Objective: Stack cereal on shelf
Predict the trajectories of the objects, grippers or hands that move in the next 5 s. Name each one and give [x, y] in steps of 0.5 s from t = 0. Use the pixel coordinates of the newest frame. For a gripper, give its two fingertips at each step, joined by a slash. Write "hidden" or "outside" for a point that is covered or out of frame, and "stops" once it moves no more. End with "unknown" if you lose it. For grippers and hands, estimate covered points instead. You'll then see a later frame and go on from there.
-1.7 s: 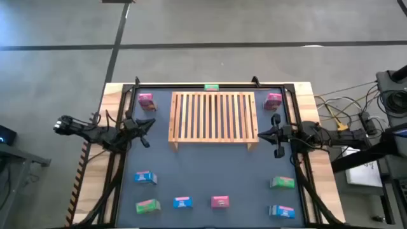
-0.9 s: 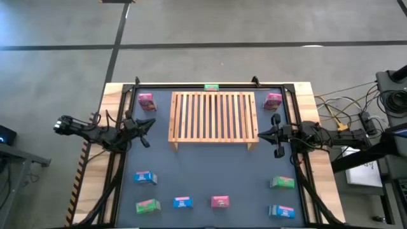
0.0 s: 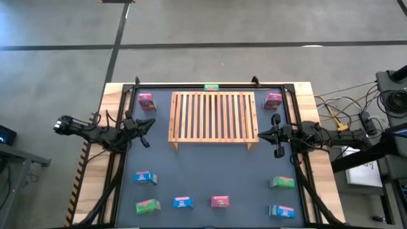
robot's right gripper: [255, 137]/[255, 137] [255, 137]/[255, 137] [255, 137]/[255, 137] [255, 137]/[255, 137] [256, 135]/[256, 135] [267, 112]/[267, 112] [271, 106]/[274, 102] [269, 107]/[276, 98] [270, 101]/[281, 97] [267, 102]/[278, 95] [260, 97]/[266, 85]

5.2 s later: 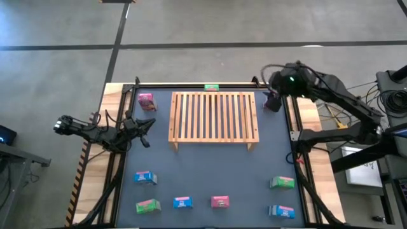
pink cereal box: [272, 102] [272, 102] [272, 102] [272, 102] [272, 102] [272, 102] [272, 102] [271, 101] [262, 96] [254, 91] [246, 90]
robot's right gripper: [263, 91]/[269, 80] [272, 88]/[278, 81] [271, 98]/[275, 90] [270, 99]/[273, 90] [268, 99]/[273, 88] [268, 101]/[272, 90] [270, 102]/[272, 95] [273, 100]/[274, 97] [275, 81]/[277, 78] [264, 78]/[265, 74] [247, 91]/[248, 86]

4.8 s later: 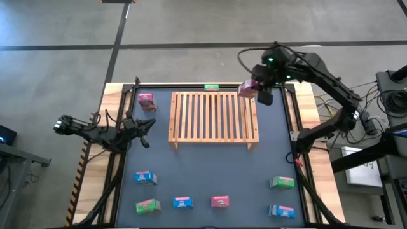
pink cereal box: [249, 88] [243, 92] [239, 96] [237, 98] [235, 99] [236, 98] [239, 95] [243, 97] stops
robot's right gripper: [251, 88]/[252, 83] [243, 92]/[243, 86] [240, 96]/[240, 90] [240, 98]/[240, 90] [240, 101]/[240, 93] [241, 100]/[241, 95] [247, 96]/[247, 90] [249, 98]/[249, 93] [249, 98]/[249, 92] [249, 99]/[249, 90] [250, 98]/[250, 89]

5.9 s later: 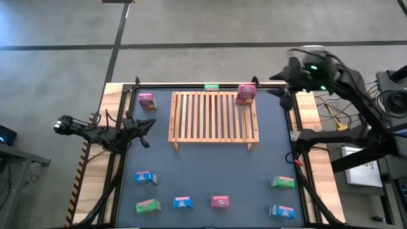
robot's left gripper: [156, 120]/[156, 120] [156, 120]/[156, 120] [150, 114]/[150, 114] [132, 88]/[138, 94] [146, 94]/[153, 105] [148, 85]/[154, 94] [141, 77]/[147, 86] [141, 83]/[146, 95] [144, 90]/[146, 102] [146, 90]/[148, 103] [147, 94]/[148, 105]
robot's right gripper: [266, 91]/[268, 80] [269, 103]/[270, 91] [263, 112]/[264, 101] stops

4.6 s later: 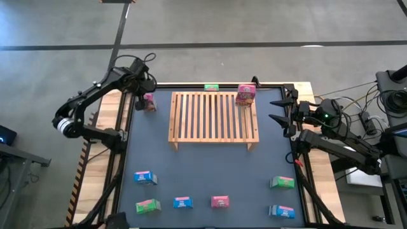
pink cereal box: [147, 102] [147, 102] [147, 102] [148, 98] [150, 89] [163, 94] [178, 101] [188, 105] [194, 109] [198, 114] [204, 117]
robot's left gripper: [146, 91]/[148, 103] [147, 96]/[148, 105] [147, 99]/[147, 104] [145, 96]/[146, 100] [143, 88]/[144, 92] [157, 88]/[158, 93] [173, 95]/[174, 101] [182, 100]/[182, 105] [193, 104]/[193, 110] [197, 111]/[196, 117] [197, 112]/[197, 118]
robot's right gripper: [261, 113]/[263, 103] [261, 113]/[262, 103] [261, 113]/[263, 103] [261, 113]/[263, 103] [261, 113]/[263, 103] [262, 112]/[263, 102] [255, 112]/[255, 101] [241, 115]/[242, 104] [222, 123]/[222, 111] [210, 122]/[211, 110] [205, 124]/[206, 113]

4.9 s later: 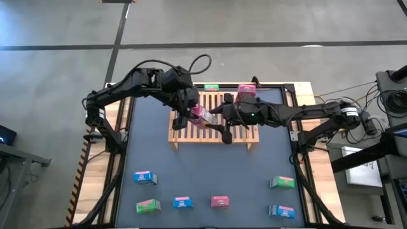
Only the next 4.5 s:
pink cereal box: [202, 117] [212, 118] [223, 118] [244, 122] [249, 120] [249, 116] [250, 113] stops
robot's left gripper: [197, 112]/[197, 118] [197, 110]/[196, 118] [185, 101]/[183, 113] [180, 110]/[177, 123] [174, 114]/[172, 126] [179, 115]/[178, 127] stops
robot's right gripper: [206, 124]/[207, 113] [207, 122]/[208, 115] [223, 125]/[223, 118] [249, 128]/[249, 121] [250, 124]/[250, 117] [251, 121]/[251, 115] [252, 119]/[252, 112] [249, 118]/[250, 112] [246, 118]/[247, 112] [246, 120]/[247, 111]

